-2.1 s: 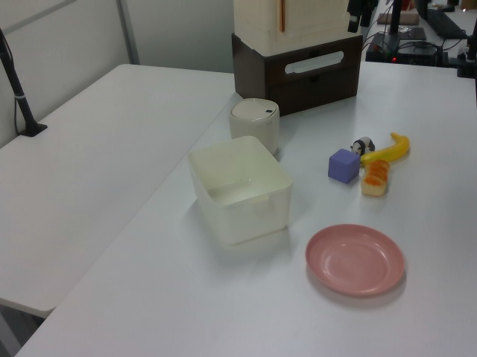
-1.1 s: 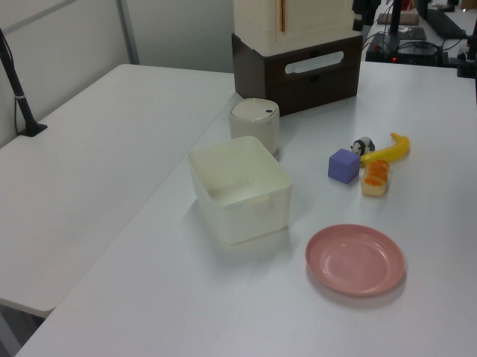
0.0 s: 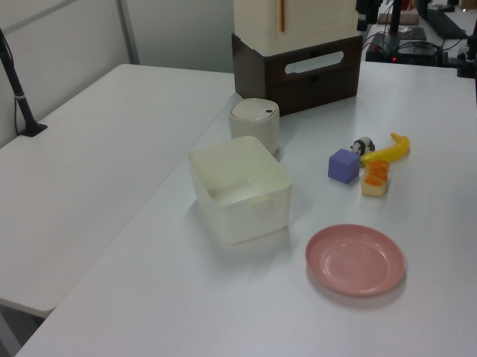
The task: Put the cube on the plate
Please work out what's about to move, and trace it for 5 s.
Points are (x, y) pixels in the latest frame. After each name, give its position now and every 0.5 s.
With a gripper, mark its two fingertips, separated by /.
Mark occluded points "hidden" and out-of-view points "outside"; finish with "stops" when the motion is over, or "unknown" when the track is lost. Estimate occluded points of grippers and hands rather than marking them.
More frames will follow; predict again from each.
gripper: (373, 24)/(363, 31) (372, 25)/(363, 35) (373, 24)/(365, 35) (374, 25)/(364, 35) (374, 25)/(364, 35) (374, 25)/(364, 35) (368, 50)/(361, 64) (347, 104)/(342, 122) (346, 139)/(345, 162) (349, 144)/(349, 167) (350, 152)/(351, 165)

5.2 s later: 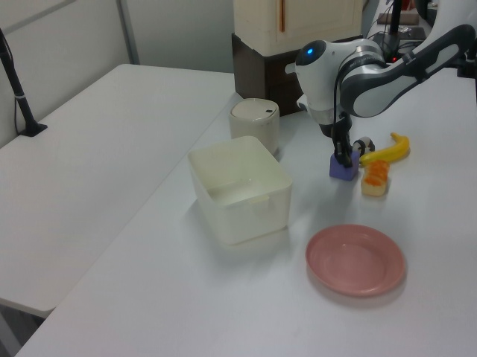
purple cube: (344, 165) (342, 169) (343, 182) (351, 212) (366, 243) (380, 264) (361, 264) stops
gripper: (350, 153)/(350, 166) (349, 158)/(349, 164) (350, 171)/(351, 176) (357, 198)/(358, 203) (368, 226)/(369, 233) (360, 201)/(362, 236) (357, 188)/(356, 224) (347, 94)/(332, 118) (360, 31)/(343, 43) (376, 15)/(360, 24) (393, 8)/(380, 16)

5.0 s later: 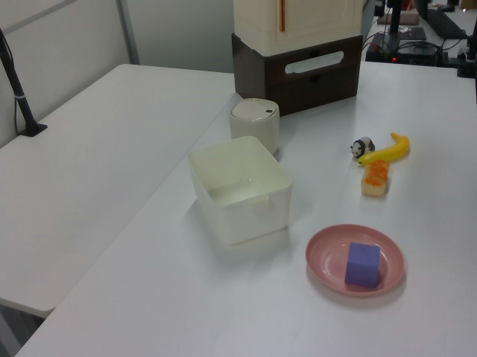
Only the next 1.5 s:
gripper: (393, 8)/(380, 16) (388, 17)/(376, 26) (383, 15)/(372, 24) (378, 17)/(365, 26)

